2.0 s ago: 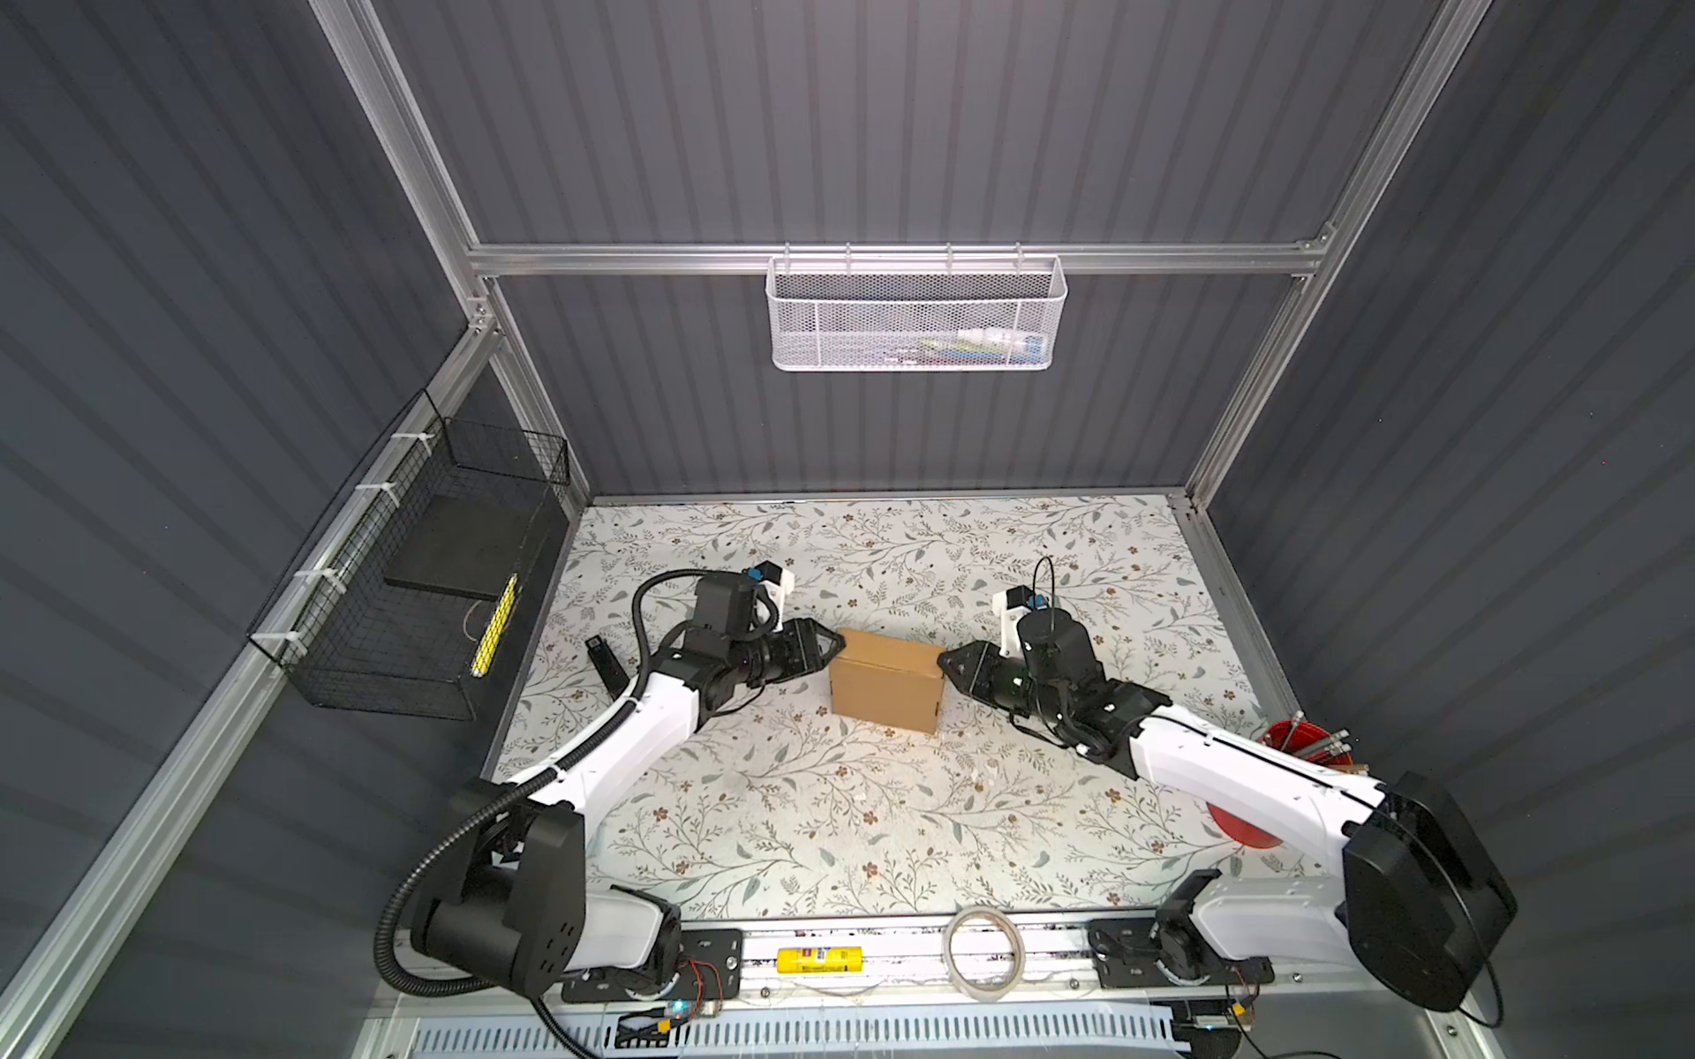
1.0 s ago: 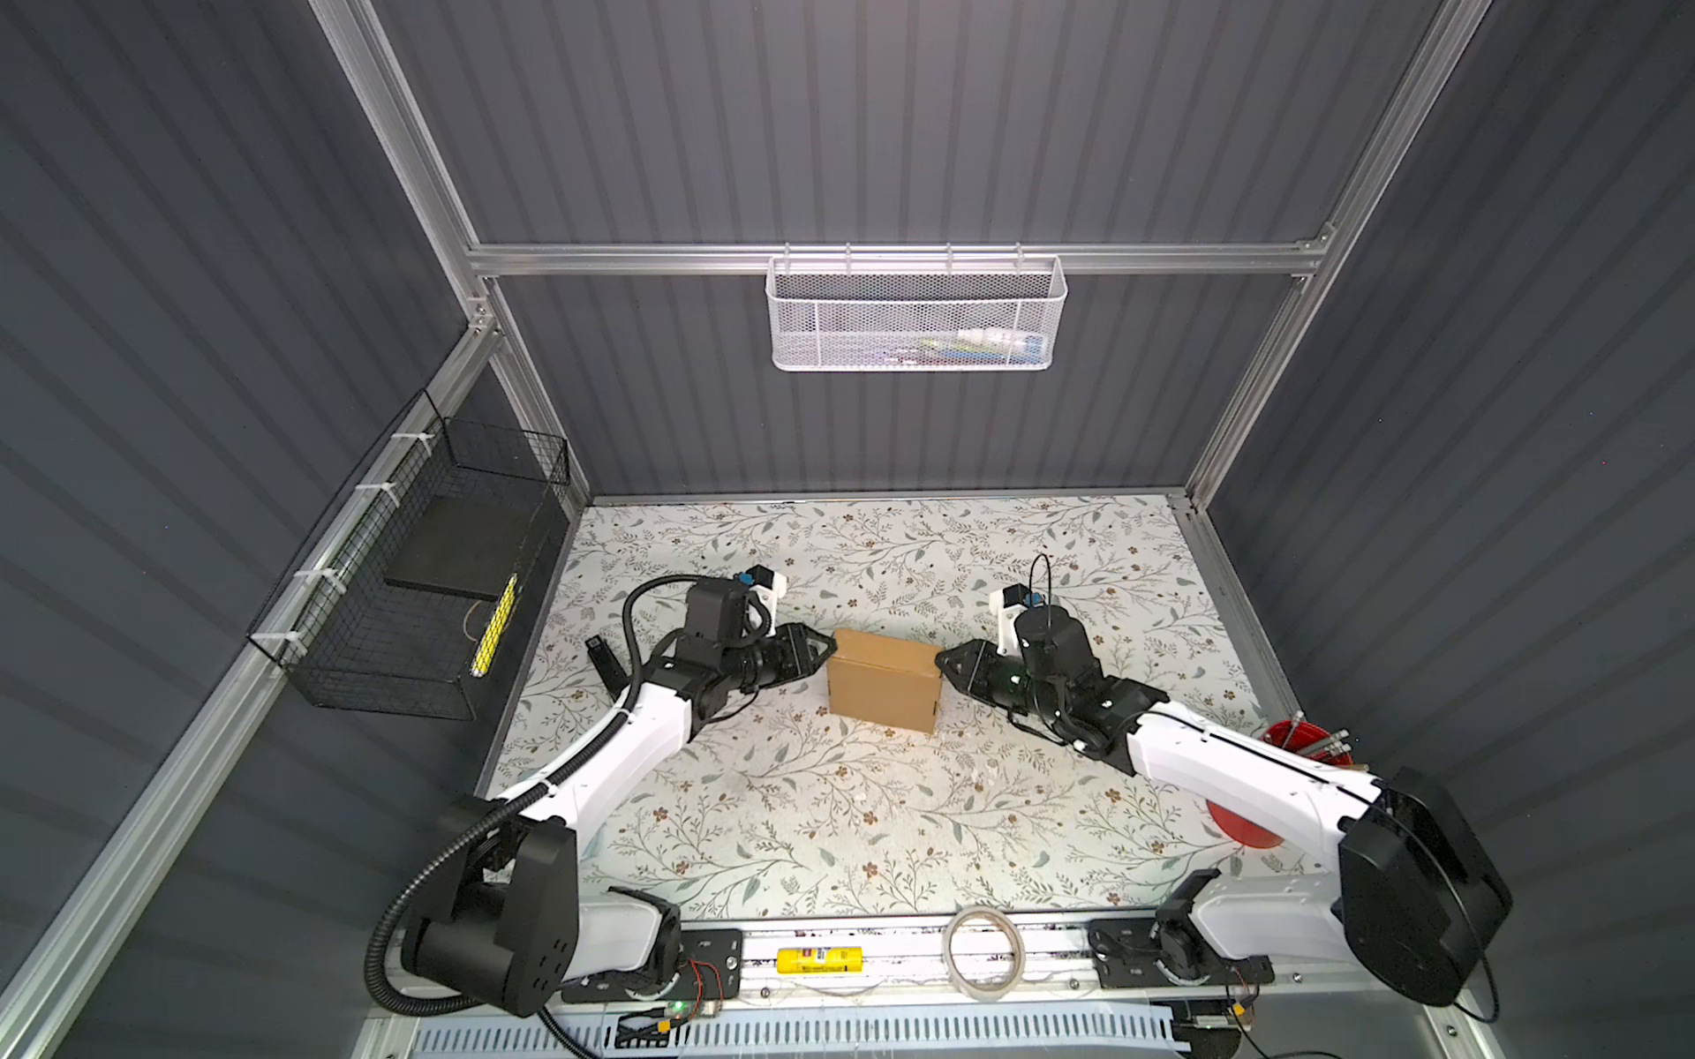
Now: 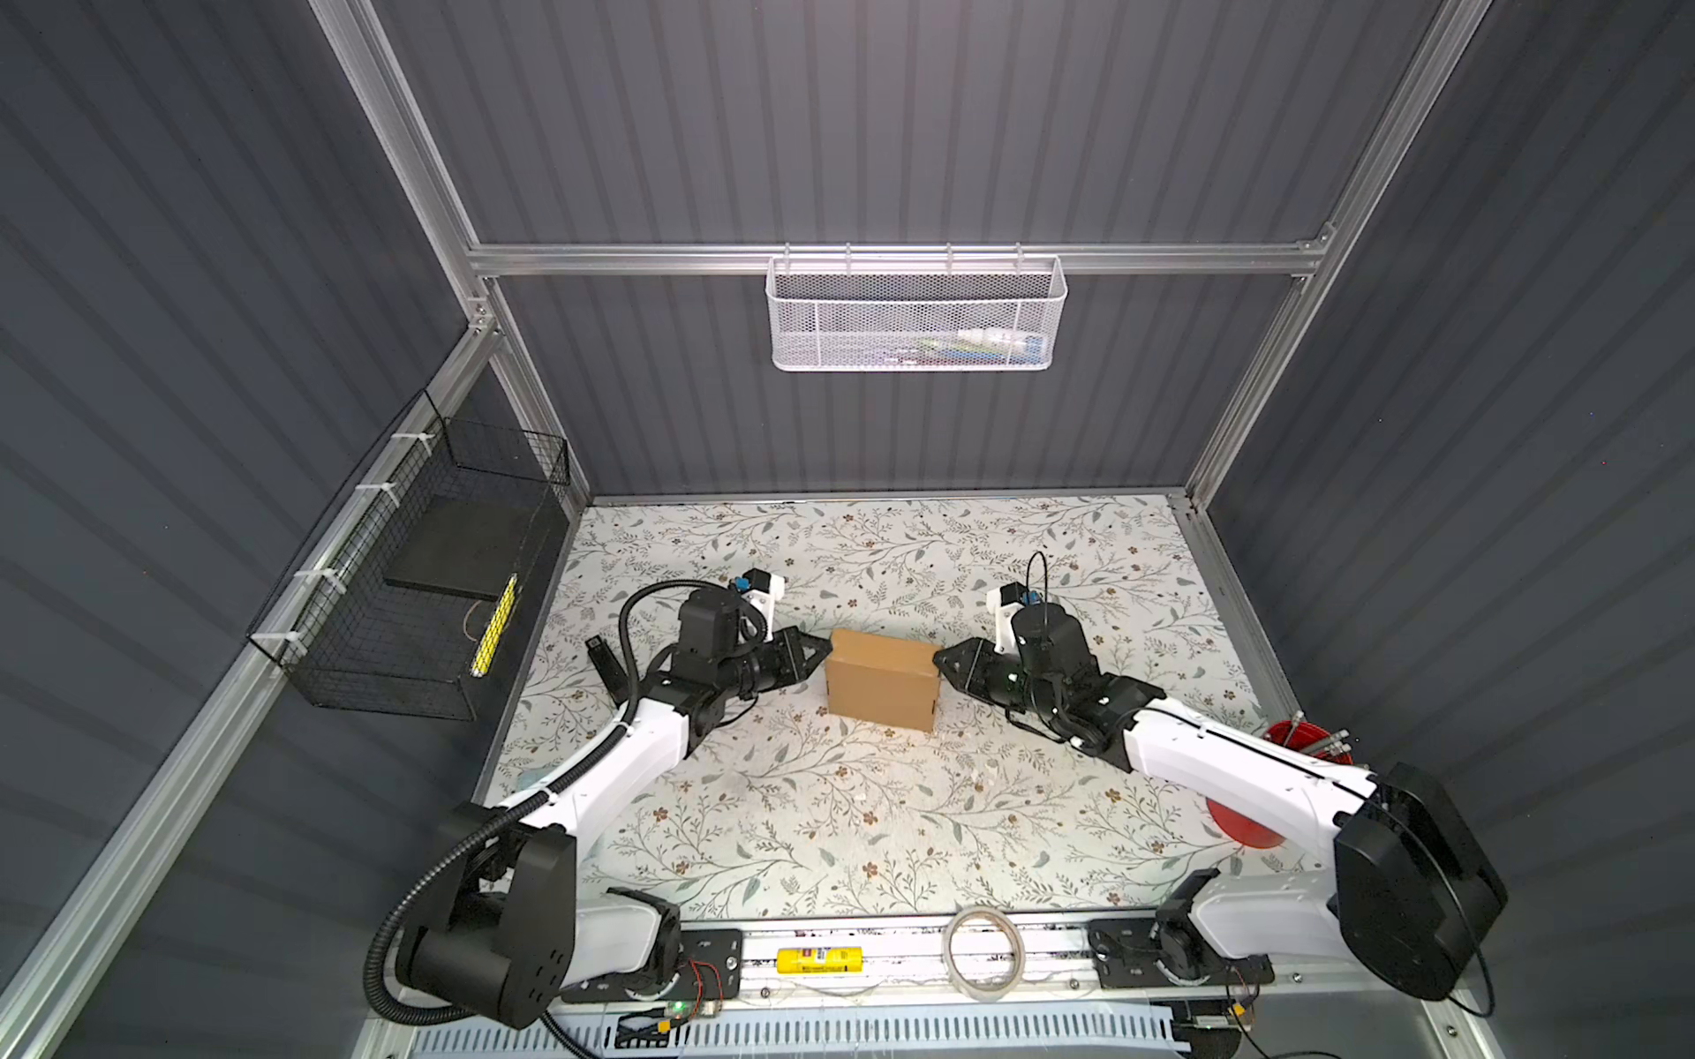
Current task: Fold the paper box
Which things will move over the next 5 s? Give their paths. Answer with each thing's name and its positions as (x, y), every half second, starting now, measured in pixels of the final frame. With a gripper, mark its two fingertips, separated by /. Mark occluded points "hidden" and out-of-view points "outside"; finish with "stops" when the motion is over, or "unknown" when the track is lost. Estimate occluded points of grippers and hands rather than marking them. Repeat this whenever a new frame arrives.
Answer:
robot's left gripper: (823, 647)/(828, 646) (822, 648)/(825, 647) (820, 647)/(824, 646) (820, 648)/(824, 646) (820, 654)/(824, 652) (816, 671)/(820, 669) (812, 693)/(816, 691) (806, 718)/(811, 715) (797, 722)/(812, 714) (784, 713)/(828, 692) (779, 708)/(826, 688)
robot's right gripper: (936, 658)/(945, 662) (936, 659)/(950, 664) (929, 654)/(944, 660) (927, 661)/(939, 665) (925, 661)/(937, 665) (922, 677)/(936, 679) (924, 691)/(939, 693) (934, 706)/(950, 708) (937, 704)/(957, 705) (942, 699)/(968, 701) (937, 696)/(992, 701)

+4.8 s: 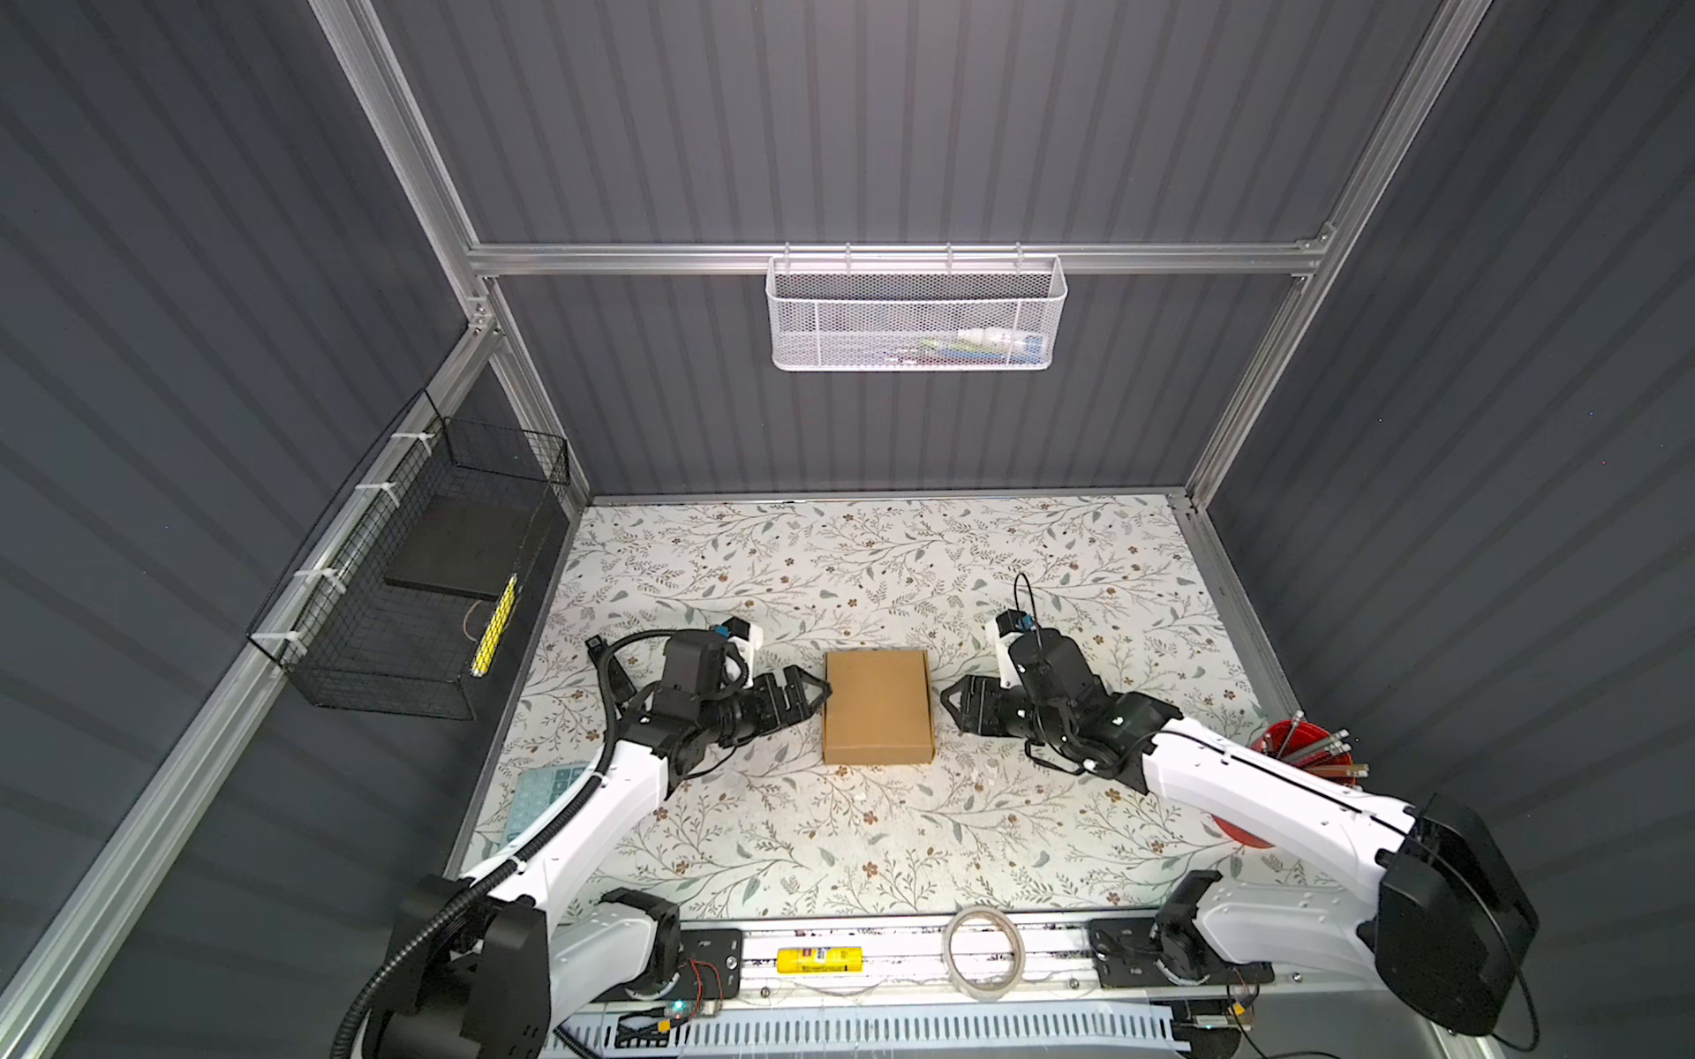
robot's left gripper: (782, 709)/(828, 689) (770, 703)/(820, 685) (736, 690)/(794, 674) (688, 660)/(754, 649) (657, 655)/(725, 645) (645, 655)/(710, 646) (645, 660)/(708, 650) (652, 639)/(714, 631) stops
robot's right gripper: (943, 696)/(977, 699) (948, 694)/(1004, 699) (991, 681)/(1050, 688) (1040, 664)/(1106, 673) (1055, 658)/(1126, 664) (1066, 650)/(1138, 654) (1075, 642)/(1147, 643) (1096, 628)/(1166, 634) (1098, 621)/(1166, 627) stops

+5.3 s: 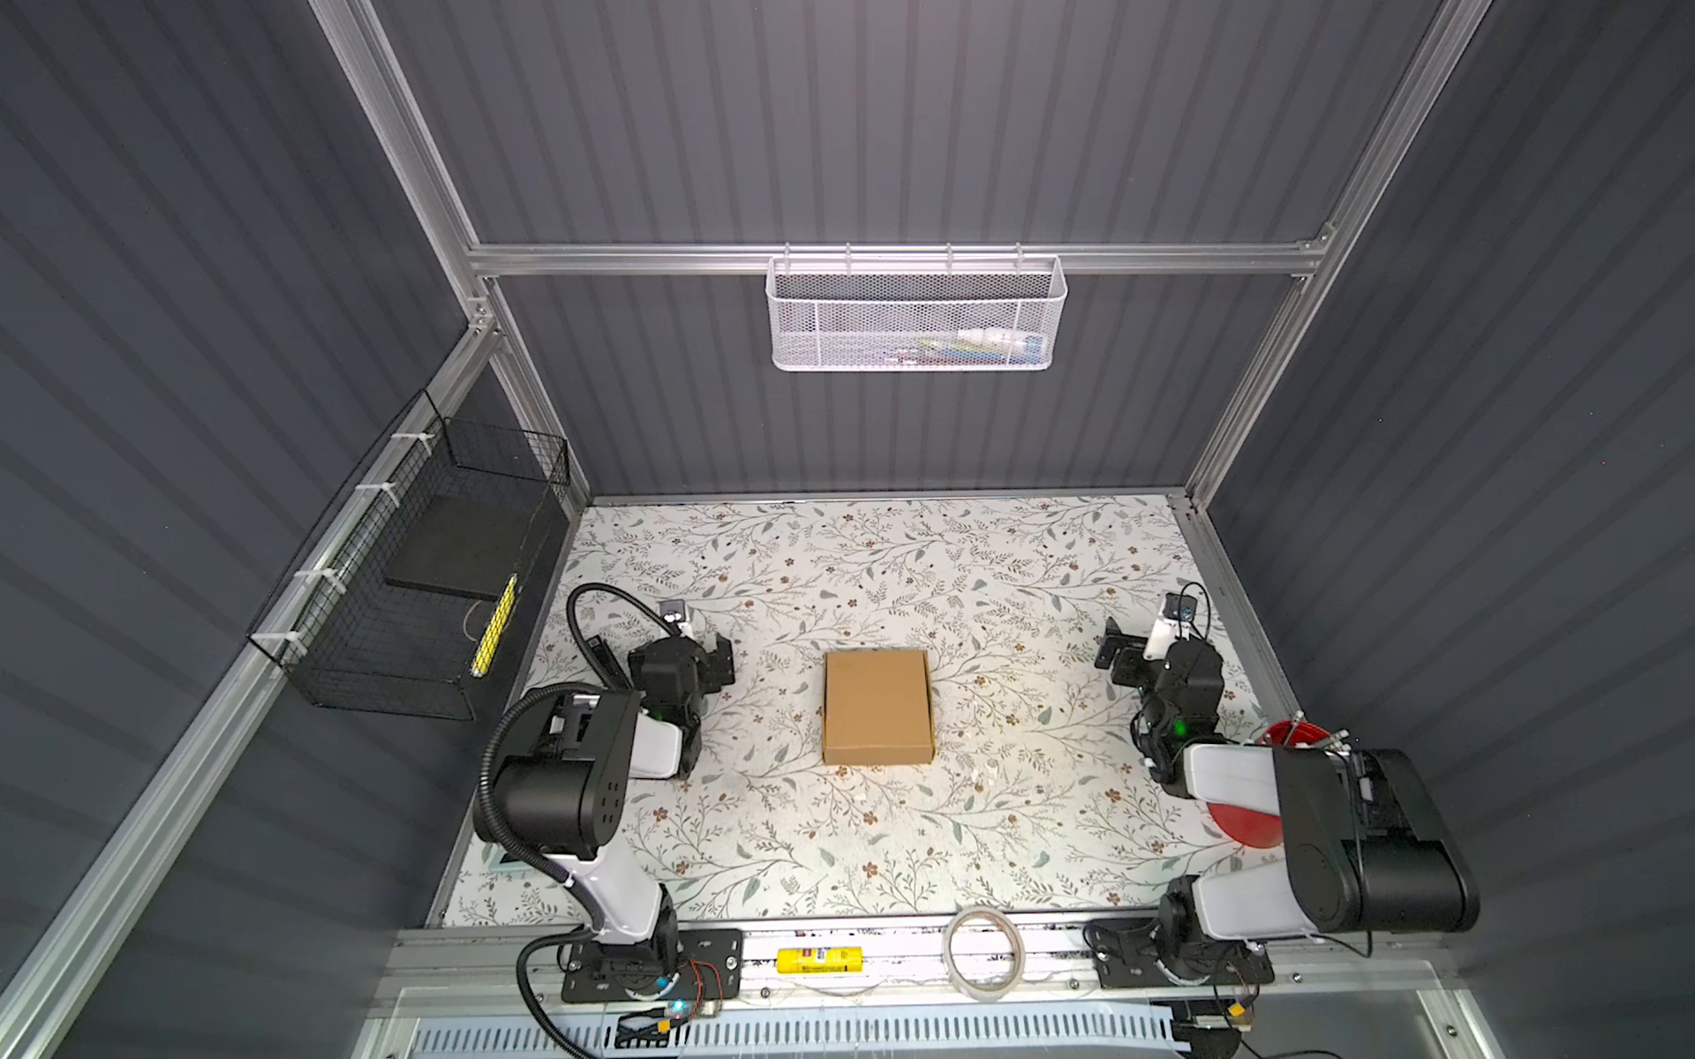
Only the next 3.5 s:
robot's left gripper: (653, 644)/(715, 637) (653, 644)/(715, 637) (653, 644)/(715, 637) (653, 644)/(715, 637) (653, 644)/(715, 637) (653, 644)/(715, 637) (645, 680)/(708, 671) (645, 645)/(708, 636)

